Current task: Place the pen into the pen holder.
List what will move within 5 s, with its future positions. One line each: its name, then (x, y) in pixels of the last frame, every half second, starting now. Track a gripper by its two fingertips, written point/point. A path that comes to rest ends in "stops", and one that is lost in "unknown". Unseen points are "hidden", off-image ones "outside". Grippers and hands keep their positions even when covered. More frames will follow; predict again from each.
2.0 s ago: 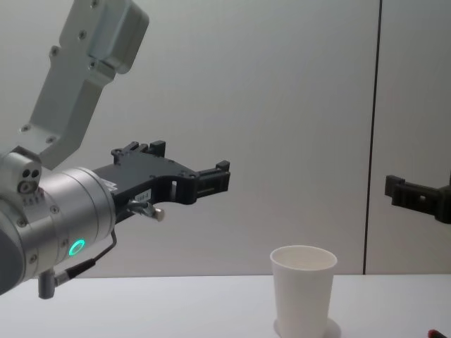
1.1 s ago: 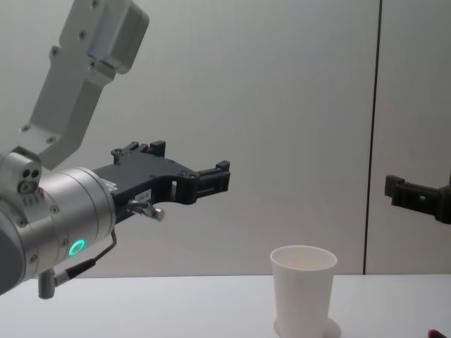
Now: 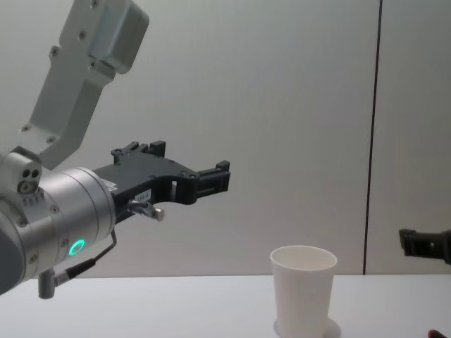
right gripper: (403, 239)/(450, 235) (414, 254)/(450, 250) (415, 267)/(450, 263) (413, 283)/(450, 280) (410, 299)/(450, 295) (410, 306)/(450, 302) (410, 313)/(450, 310) (412, 323)/(450, 319) (415, 330)/(450, 327) (421, 330)/(443, 327) (424, 328)/(437, 326)

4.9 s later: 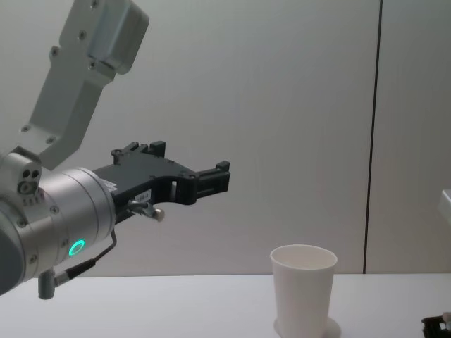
black marker with red ends: (438, 334) (435, 333) (440, 320) (432, 277) (413, 232) (375, 194) (346, 188) (327, 195) (314, 205) (308, 214) (305, 224)
right gripper: (426, 330)/(438, 327) (420, 324)/(432, 321) (414, 293)/(426, 289) (402, 243)/(413, 240) (383, 193)/(395, 191) (351, 154)/(364, 151) (326, 148)/(338, 145) (309, 154)/(321, 152) (297, 164)/(311, 162) (291, 172)/(304, 170) (290, 177)/(305, 175)

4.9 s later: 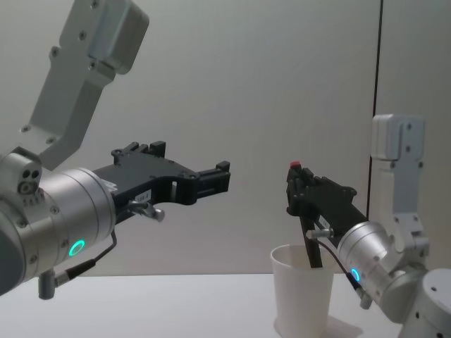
black marker with red ends: (307, 219) (300, 243) (290, 276) stops
right gripper: (290, 177)/(304, 175) (289, 180)/(309, 176) (280, 180)/(323, 174) (281, 182)/(334, 175) (299, 185)/(350, 180) (330, 179)/(383, 173) (367, 180)/(422, 171) (408, 193)/(446, 183) outside outside outside

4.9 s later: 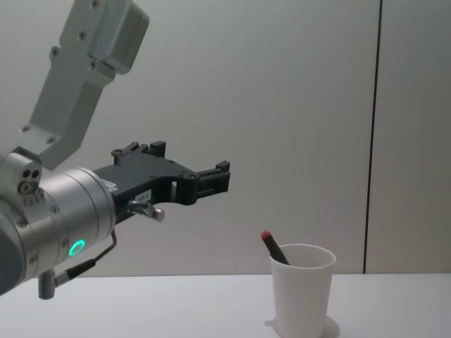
left gripper: (161, 151)/(225, 173) (159, 177)/(224, 194) (157, 203)/(223, 215) (152, 235)/(219, 242) (143, 275)/(209, 279) (129, 315)/(196, 316) outside outside outside outside outside

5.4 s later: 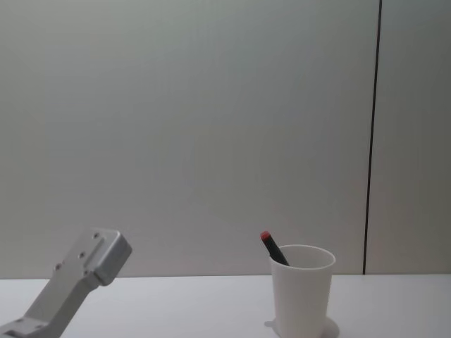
clear pen with black cap: hidden hidden (160, 334) (151, 285) (186, 233) (220, 181) (261, 158) (301, 165) (333, 183) (354, 196) (369, 205)
left gripper: outside outside outside (131, 301)/(143, 307) (163, 250)/(175, 256) (195, 199)/(207, 205) (234, 176)/(245, 183) (271, 182)/(281, 189) (303, 197)/(312, 204) (324, 208)/(334, 215) (340, 216)/(349, 224)

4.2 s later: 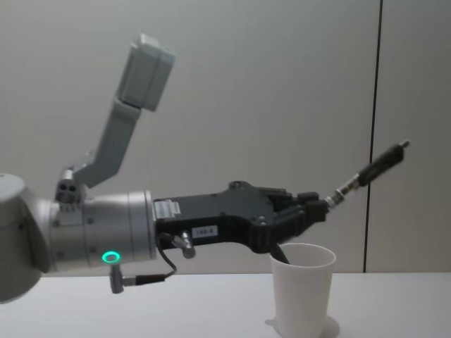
clear pen with black cap: (345, 190) (360, 199) (376, 209) (388, 216) stops
left gripper: (315, 203)/(325, 210) (330, 211)/(340, 218) (346, 219)/(356, 227) (358, 226)/(368, 234) stops

